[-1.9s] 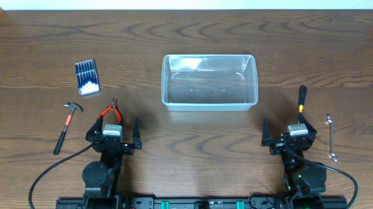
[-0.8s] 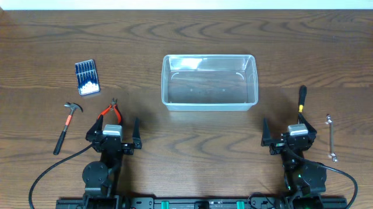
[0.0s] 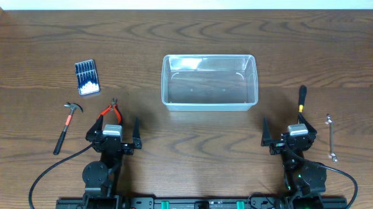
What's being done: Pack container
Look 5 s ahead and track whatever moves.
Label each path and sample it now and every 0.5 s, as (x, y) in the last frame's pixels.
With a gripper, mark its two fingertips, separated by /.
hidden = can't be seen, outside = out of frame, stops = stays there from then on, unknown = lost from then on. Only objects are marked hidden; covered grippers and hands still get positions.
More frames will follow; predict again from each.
robot's left gripper: (103, 115)/(135, 119) (98, 110)/(130, 110) (100, 96)/(133, 95) stops
robot's right gripper: (265, 119)/(297, 114) (266, 119)/(297, 118) (293, 113)/(328, 123) (309, 93)/(344, 104) (296, 87)/(327, 91) (284, 96)/(311, 99) (287, 95)/(314, 100) (285, 97)/(311, 101) (287, 97)/(313, 102) (291, 99)/(310, 103) (294, 101)/(306, 103)

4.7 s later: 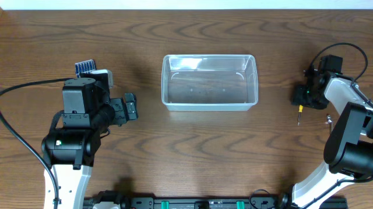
black and yellow screwdriver: (301, 103) (301, 104) (300, 104) (300, 104) (294, 75) hidden hidden (209, 96) (208, 99) stops
robot's right gripper: (293, 100)/(308, 103) (296, 101)/(305, 103) (298, 101)/(302, 102) (298, 101)/(301, 102) (292, 73)/(296, 73) (216, 62)/(218, 58) (206, 88)/(207, 85) (206, 95)/(208, 87) (202, 82)/(208, 72) (313, 58)/(344, 65) (322, 103)/(362, 118)

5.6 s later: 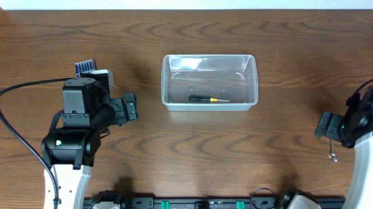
silver wrench: (331, 138) (331, 138) (331, 138) (331, 138) (331, 138) (331, 138) (329, 138) (327, 138) (326, 138) (310, 114) (281, 71)
robot's right gripper: (322, 127)/(355, 140) (319, 127)/(349, 138) (323, 131)/(354, 140) (318, 134)/(346, 142) (315, 130)/(341, 137) (315, 131)/(336, 138) (321, 134)/(333, 137) (325, 135)/(329, 136) (327, 135)/(327, 135) (325, 131)/(325, 131) (301, 70)/(301, 70)

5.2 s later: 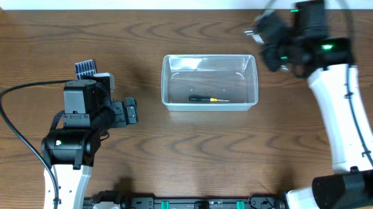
silver wrench: (267, 51) (247, 66) (228, 82) (212, 94) stops
robot's left gripper: (102, 102)/(134, 102) (102, 103)/(134, 102) (102, 103)/(134, 103) (94, 112)/(128, 111) (100, 104)/(129, 102) (106, 113)/(133, 109) (109, 114)/(134, 109) (111, 113)/(136, 107) (111, 112)/(136, 107) (114, 112)/(132, 108) (118, 111)/(128, 109)
robot's right gripper: (256, 49)/(256, 49) (213, 82)/(213, 82) (207, 93)/(209, 87) (220, 46)/(245, 27) (312, 53)/(347, 61) (297, 79)/(326, 87) stops

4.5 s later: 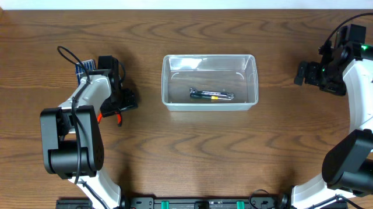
red-handled pliers: (111, 112) (112, 111) (113, 110) (114, 110) hidden hidden hidden (199, 99) stops
robot's left gripper: (114, 112)/(132, 108) (118, 111)/(128, 109) (121, 110)/(125, 109) (123, 110)/(123, 110) (136, 71)/(136, 71) (198, 79)/(199, 80) (197, 95)/(198, 97) (186, 79)/(196, 101) (84, 46)/(118, 55) (70, 80)/(97, 73) (77, 86)/(102, 80)
robot's right gripper: (295, 81)/(325, 89) (295, 81)/(325, 89) (295, 81)/(325, 89) (295, 81)/(325, 89) (295, 81)/(325, 89) (295, 82)/(325, 89) (295, 82)/(324, 89) (295, 82)/(324, 90) (296, 83)/(325, 90) (296, 85)/(326, 91) (295, 88)/(325, 95)

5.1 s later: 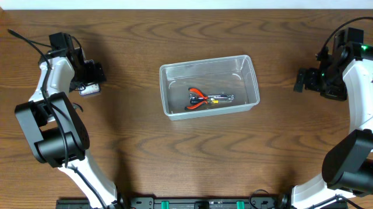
blue precision screwdriver case: (87, 77) (87, 77) (87, 77) (87, 77) (87, 77) (87, 77) (87, 77) (86, 77) (86, 77) (86, 77) (88, 62)
robot's left gripper: (76, 85)/(101, 79) (62, 61)/(89, 55) (73, 77)/(97, 69) (73, 78)/(97, 70) (72, 78)/(97, 70) (73, 78)/(97, 71) (74, 81)/(98, 76) (78, 79)/(95, 76) (78, 79)/(94, 76) (78, 79)/(94, 76) (79, 65)/(97, 62)
robot's right gripper: (295, 89)/(325, 96) (295, 90)/(325, 97) (295, 90)/(325, 97) (295, 91)/(325, 98) (294, 92)/(325, 98) (294, 92)/(324, 99) (294, 94)/(324, 101) (294, 94)/(324, 101) stops

